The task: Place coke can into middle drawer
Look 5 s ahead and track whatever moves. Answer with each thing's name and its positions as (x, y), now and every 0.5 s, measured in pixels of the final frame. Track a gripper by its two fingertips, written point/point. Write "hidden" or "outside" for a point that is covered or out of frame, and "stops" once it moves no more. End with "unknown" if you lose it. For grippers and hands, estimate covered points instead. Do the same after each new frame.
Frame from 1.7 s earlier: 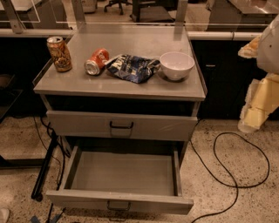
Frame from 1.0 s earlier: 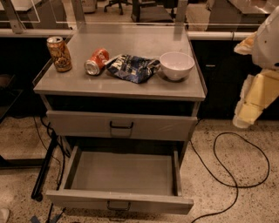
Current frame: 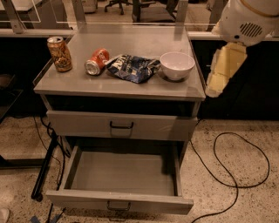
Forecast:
robot gripper with yellow fingers: (212, 95)/(213, 31) (204, 85)/(204, 23) (197, 75)/(196, 15) (183, 73)/(187, 17) (173, 64)/(177, 16) (157, 61)/(163, 16) (141, 57)/(148, 16) (134, 58)/(140, 18) (120, 57)/(126, 20) (109, 58)/(117, 23) (102, 60)/(109, 29)

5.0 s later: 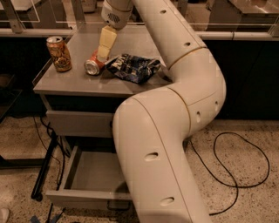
robot gripper with yellow fingers: (102, 60)/(109, 29) (96, 60)/(105, 29) (89, 63)/(98, 32) (85, 66)/(94, 36) (87, 67)/(97, 37) (87, 68)/(97, 39) (87, 69)/(97, 41) (88, 70)/(98, 43) (90, 71)/(100, 44) (92, 71)/(103, 45) (92, 72)/(103, 47)

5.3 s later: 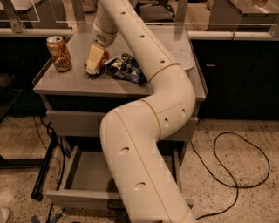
red coke can: (97, 62) (97, 61) (96, 60) (96, 58) (96, 54) (96, 46) (95, 44) (97, 41) (100, 41) (102, 38) (100, 32)
robot gripper with yellow fingers: (90, 73)/(102, 49) (92, 72)/(102, 52) (92, 71)/(102, 54) (92, 69)/(102, 52) (92, 65)/(102, 48) (92, 57)/(102, 40) (92, 55)/(101, 37) (93, 53)/(102, 35) (98, 52)/(105, 34) (100, 49)/(107, 31) (96, 42)/(105, 24)

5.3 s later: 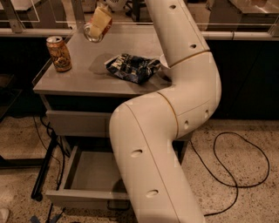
red coke can: (98, 27) (95, 27) (95, 27) (93, 23) (94, 19) (95, 16) (92, 15) (87, 15) (87, 22) (89, 34) (91, 46)
robot gripper with yellow fingers: (94, 37)/(104, 20) (91, 37)/(102, 20) (91, 37)/(102, 20) (87, 34)/(101, 16) (87, 29)/(102, 13) (88, 26)/(105, 9) (84, 25)/(103, 8) (78, 25)/(99, 8) (77, 32)/(99, 16) (77, 43)/(102, 29) (78, 55)/(105, 41)

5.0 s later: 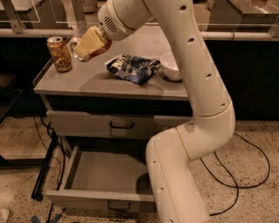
red coke can: (91, 46) (94, 59) (97, 80) (96, 95) (93, 93) (94, 107) (95, 127) (97, 129) (107, 137) (113, 147) (114, 149)
robot gripper with yellow fingers: (78, 55)/(105, 41) (81, 68)/(108, 54) (83, 88)/(111, 76) (81, 102)/(112, 90) (78, 101)/(109, 89) (79, 113)/(110, 104) (81, 132)/(111, 125) (84, 133)/(112, 128) (93, 140)/(122, 137) (100, 149)/(128, 148) (101, 152)/(129, 151)

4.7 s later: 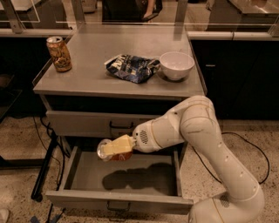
red coke can: (115, 150) (115, 151) (116, 157) (117, 161) (116, 165) (117, 166) (119, 169) (118, 170) (119, 172) (121, 176) (122, 180)
robot gripper with yellow fingers: (102, 152)/(129, 152) (102, 153)/(129, 153) (105, 157)/(131, 160) (105, 160)/(132, 165) (105, 162)/(131, 169) (105, 164)/(132, 170) (105, 166)/(133, 172) (105, 167)/(133, 173) (106, 169)/(134, 174) (108, 172)/(136, 177) (109, 176)/(136, 181)

